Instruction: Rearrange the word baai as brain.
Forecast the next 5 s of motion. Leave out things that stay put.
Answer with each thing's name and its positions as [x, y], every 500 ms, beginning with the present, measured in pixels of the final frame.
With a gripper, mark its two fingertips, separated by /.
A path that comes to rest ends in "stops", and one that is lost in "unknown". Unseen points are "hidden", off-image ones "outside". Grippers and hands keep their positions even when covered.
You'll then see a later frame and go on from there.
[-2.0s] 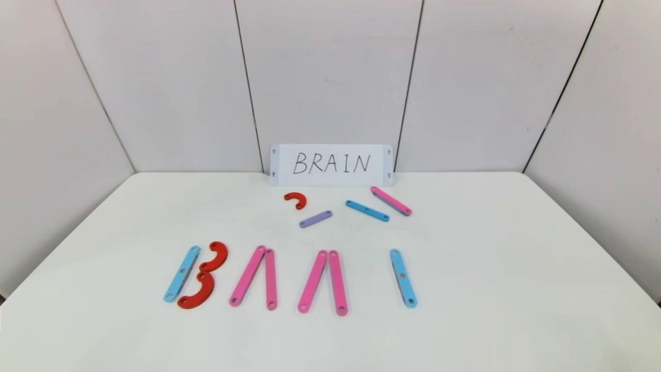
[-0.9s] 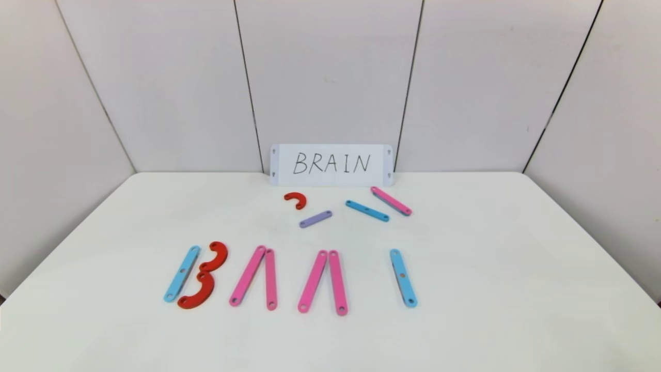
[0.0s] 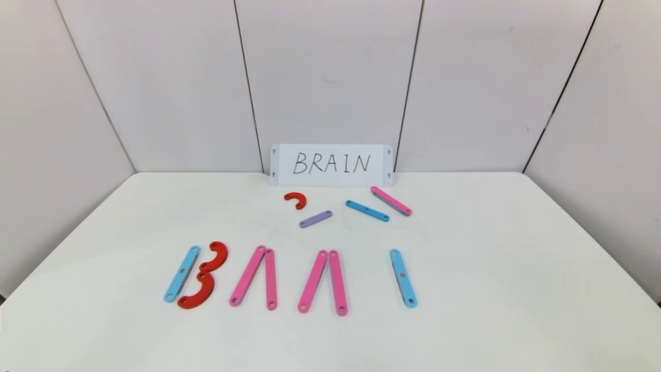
robot's left gripper: outside outside/[19, 247] [48, 174]/[116, 182] [132, 185]/[180, 192] [180, 202]/[224, 214] [193, 214]/[235, 228] [198, 231]/[241, 248] [210, 246]/[252, 268] [211, 254]/[253, 275] [217, 260]/[258, 279] [220, 262]/[261, 279]
robot's right gripper: outside outside [586, 205]/[647, 202] [514, 202]/[560, 197] [488, 215]/[529, 209] [475, 206]/[514, 199] [464, 218]/[502, 210] stops

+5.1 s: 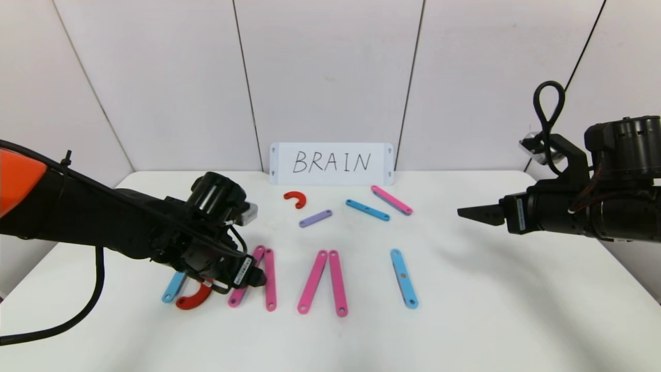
wide pink bar: [247, 276] [247, 276] [246, 267] [246, 236] [243, 209] [238, 207] [240, 211] [242, 213] [242, 213] [242, 213] hidden
robot's left gripper: [220, 263]/[261, 279] [230, 269]/[252, 279] [241, 271]/[247, 274] [246, 228]/[253, 230] [239, 204]/[245, 204] [232, 206]/[238, 206] [232, 209]/[242, 208] [220, 206]/[255, 203] [233, 218]/[276, 220] [239, 247]/[285, 255] [240, 257]/[286, 265]

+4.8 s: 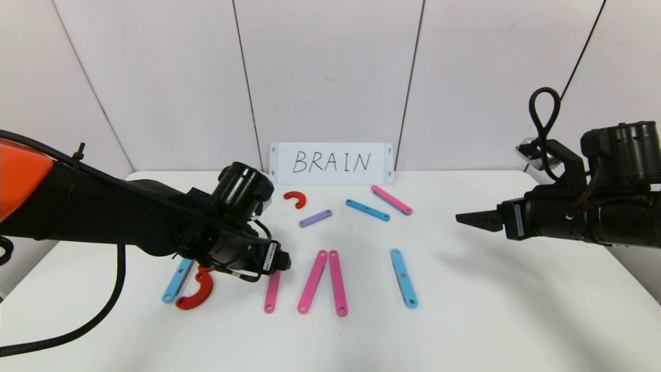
narrow pink bar: [274, 281] [274, 281] [274, 281] [272, 275] [268, 256] [265, 235] [264, 217] [265, 215] stops
robot's left gripper: [239, 254]/[285, 263] [241, 259]/[287, 267] [242, 265]/[287, 273] [257, 269]/[275, 273] [265, 262]/[271, 263] [259, 219]/[265, 218] [261, 206]/[266, 204] [262, 204]/[267, 202] [262, 205]/[267, 203] [258, 208]/[276, 201] [251, 206]/[288, 193]

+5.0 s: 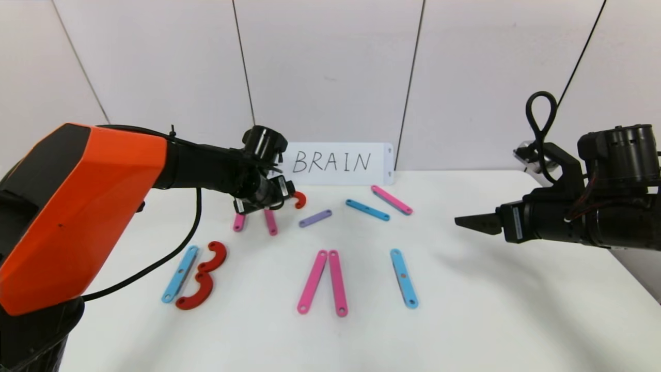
robot's left gripper: [251, 206]/[288, 193] [246, 204]/[288, 199] [237, 230]/[279, 241] [233, 221]/[275, 235] [231, 214]/[273, 229] [234, 211]/[275, 225] [239, 207]/[280, 220] [242, 203]/[284, 208] [243, 206]/[285, 206] [238, 205]/[280, 204] [212, 201]/[253, 198]
robot's right gripper: [459, 225]/[496, 217] [458, 223]/[496, 215] [458, 223]/[495, 215] [456, 219]/[494, 210] [454, 219]/[491, 210] [453, 208]/[489, 200] [447, 205]/[483, 197] [447, 208]/[483, 201] stops

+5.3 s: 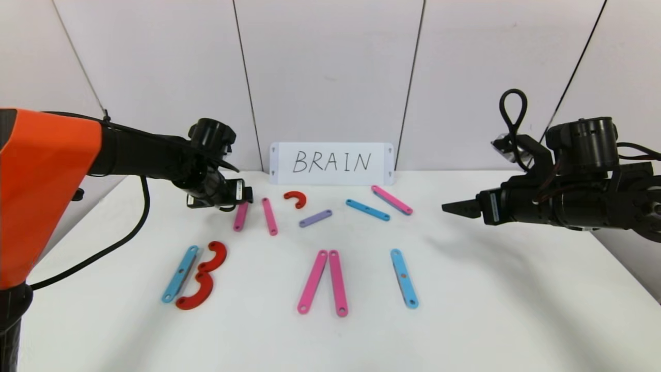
wide pink bar: [242, 213] [242, 213] [240, 213] [236, 211] [231, 205] [232, 226] [239, 255] [243, 266] [244, 272] [246, 276] [247, 278]
robot's left gripper: [208, 203]/[249, 200] [213, 212]/[252, 208] [223, 215]/[249, 213] [233, 215]/[239, 214] [229, 202]/[236, 202] [226, 229]/[233, 228] [236, 260]/[244, 260] [240, 269]/[248, 269] [241, 274]/[249, 273] stops

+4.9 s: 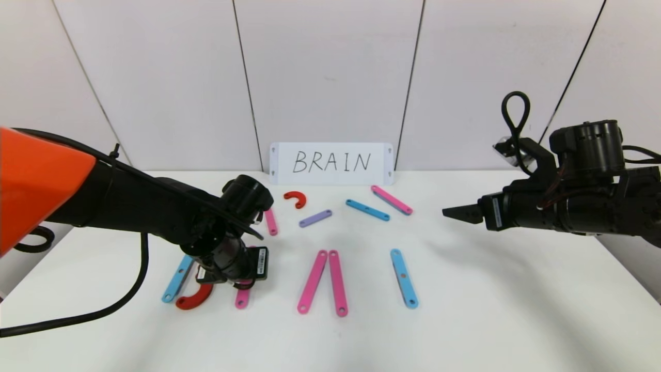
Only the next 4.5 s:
robot's left gripper: [242, 276]/[250, 276] [230, 276]/[262, 274] [223, 266]/[273, 262] [231, 232]/[279, 226] [248, 210]/[292, 203] [261, 204]/[302, 198] [272, 201]/[311, 198] [279, 196]/[316, 195] stops
robot's right gripper: [446, 216]/[482, 208] [446, 217]/[482, 208] [445, 217]/[481, 208] [445, 217]/[481, 208] [450, 214]/[486, 205] [453, 210]/[490, 202] stops

